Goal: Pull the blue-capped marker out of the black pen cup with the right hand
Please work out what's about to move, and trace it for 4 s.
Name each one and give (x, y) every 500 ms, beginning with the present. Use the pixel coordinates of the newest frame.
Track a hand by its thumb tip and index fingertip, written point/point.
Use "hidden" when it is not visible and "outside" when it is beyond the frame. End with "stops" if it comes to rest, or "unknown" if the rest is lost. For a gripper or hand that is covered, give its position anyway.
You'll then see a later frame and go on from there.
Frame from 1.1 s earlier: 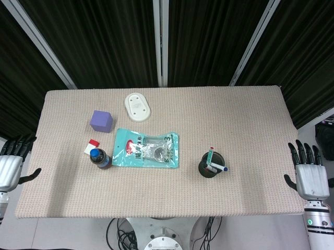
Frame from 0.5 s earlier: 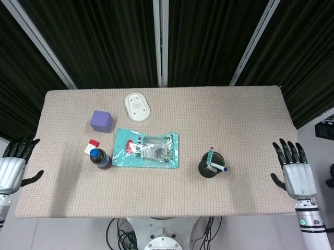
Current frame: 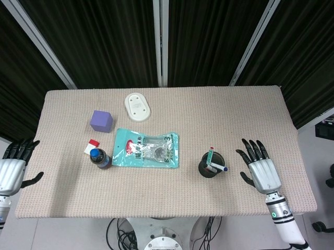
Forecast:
blue-capped white marker: (217, 166) (217, 166) (217, 166) (216, 166) (217, 164) (234, 152) (246, 143) (243, 149) (240, 155)
right robot hand: (242, 173)/(237, 151) (226, 172)/(223, 156) (222, 172)/(223, 163) (222, 171)/(223, 163) (224, 169)/(224, 162) (241, 160)/(241, 153) (253, 151)/(254, 145) (250, 158)/(248, 147) (266, 172)/(266, 146)

